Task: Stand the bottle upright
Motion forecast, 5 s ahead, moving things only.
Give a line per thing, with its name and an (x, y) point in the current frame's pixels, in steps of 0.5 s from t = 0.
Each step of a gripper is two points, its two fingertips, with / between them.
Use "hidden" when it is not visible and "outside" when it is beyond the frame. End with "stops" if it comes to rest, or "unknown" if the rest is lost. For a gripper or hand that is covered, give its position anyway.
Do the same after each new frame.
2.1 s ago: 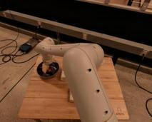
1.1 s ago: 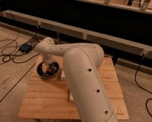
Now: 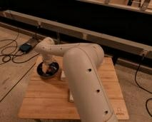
small white-labelled bottle: (65, 71) (65, 71) (65, 71) (65, 71) (65, 71) (66, 71) (67, 70) (68, 70) (68, 70) hidden hidden
robot's right gripper: (45, 73)/(55, 64) (45, 73)/(55, 64) (46, 74)/(56, 65) (45, 76)/(56, 68) (46, 80)/(59, 72) (47, 83)/(60, 76) (51, 83)/(64, 77) (55, 82)/(68, 76) (58, 82)/(71, 75) (60, 79)/(71, 71) (61, 77)/(71, 68)

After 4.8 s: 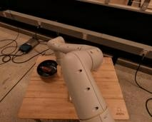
robot's right gripper: (61, 78)/(71, 70) (62, 76)/(72, 68) (63, 77)/(72, 68) (65, 77)/(73, 67) (66, 76)/(74, 67) (67, 76)/(75, 67) (69, 74)/(72, 70) (66, 70)/(67, 70) (64, 69)/(65, 69) (63, 69)/(64, 69) (65, 67)/(66, 67)

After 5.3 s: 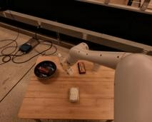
small white-labelled bottle: (66, 65) (62, 68) (59, 70) (57, 71) (57, 70) (57, 70) (58, 69) (60, 70) (61, 72) (62, 74) (62, 74)
robot's right gripper: (66, 67)/(66, 67) (63, 70)/(64, 69) (59, 73)/(59, 72) (57, 73)/(57, 72) (57, 72)/(57, 72) (57, 72)/(57, 72) (59, 70)/(59, 70) (60, 73)/(60, 72) (61, 75)/(61, 74) (61, 79)/(61, 71) (62, 82)/(62, 69)

